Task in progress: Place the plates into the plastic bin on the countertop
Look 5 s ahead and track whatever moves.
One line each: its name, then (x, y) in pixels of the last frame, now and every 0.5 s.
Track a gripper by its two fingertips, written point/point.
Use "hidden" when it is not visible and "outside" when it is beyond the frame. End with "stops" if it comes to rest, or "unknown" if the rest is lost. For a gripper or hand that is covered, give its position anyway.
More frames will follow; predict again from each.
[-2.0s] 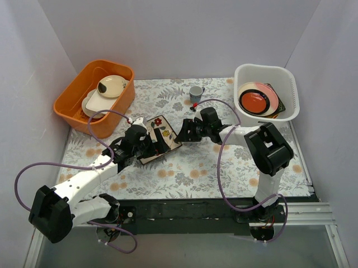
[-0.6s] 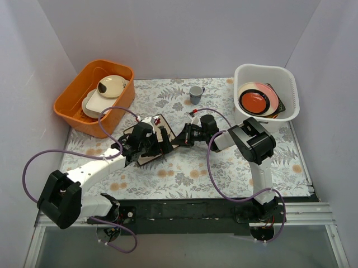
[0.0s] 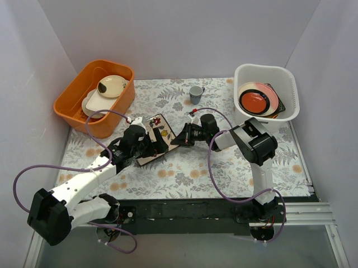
square floral plate: (152, 139) (152, 139) (153, 138) (156, 136) (161, 130) (166, 126) (174, 124) (185, 117) (196, 107) (208, 99) (220, 94)
robot's left gripper: (150, 150)/(167, 146) (150, 151)/(168, 146) (154, 150)/(171, 146) (152, 149)/(169, 145) (149, 151)/(166, 146) (150, 150)/(168, 145) (156, 147)/(173, 144) (153, 144)/(169, 140) (151, 151)/(168, 147) (157, 153)/(174, 150) (162, 152)/(178, 149)
robot's right gripper: (171, 143)/(171, 143) (172, 142)/(172, 142) (173, 141)/(173, 141) (174, 138)/(174, 138) (178, 135)/(178, 135) (183, 128)/(183, 128) (193, 128)/(193, 128) (204, 123)/(204, 123) (211, 110)/(211, 110) (226, 107)/(226, 107) (237, 104)/(237, 104)

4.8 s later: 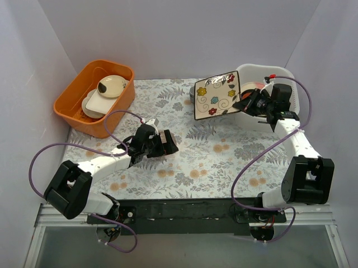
square floral plate: (217, 95) (224, 91) (241, 86) (253, 85) (261, 88) (267, 93) (271, 97) (267, 96) stops
robot's left gripper: (161, 152)/(178, 149) (160, 150)/(176, 147) (155, 154)/(171, 150) (155, 156)/(172, 153) (158, 154)/(175, 151) stops
robot's right gripper: (234, 105)/(234, 105) (240, 102)/(240, 102) (255, 98)/(255, 98) (266, 97)/(266, 97) (274, 102)/(274, 102) (277, 106)/(277, 106) (280, 111)/(280, 111) (273, 98)/(278, 108) (276, 98)/(287, 109) (250, 102)/(264, 109) (217, 112)/(231, 115)

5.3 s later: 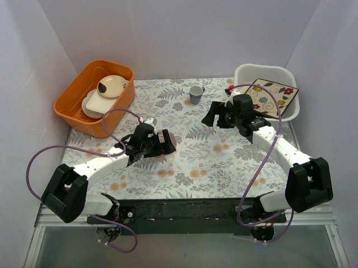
clear pinkish glass plate: (163, 143) (163, 143) (163, 143) (163, 143) (163, 143) (160, 146) (161, 147) (170, 141) (196, 124) (225, 98) hidden
robot's left gripper: (158, 152)/(174, 149) (155, 150)/(171, 146) (147, 154)/(164, 148) (147, 155)/(163, 149) (150, 154)/(166, 148) (148, 151)/(165, 146) (144, 151)/(161, 145) (148, 151)/(164, 145) (153, 150)/(169, 145) (155, 152)/(170, 147) (155, 154)/(170, 149)
robot's right gripper: (203, 120)/(217, 121) (185, 131)/(198, 130) (175, 140)/(185, 139) (172, 144)/(180, 143) (169, 142)/(175, 142) (170, 143)/(170, 143) (171, 144)/(171, 144) (181, 137)/(181, 137) (209, 124)/(209, 124) (239, 100)/(239, 100) (269, 98)/(269, 98)

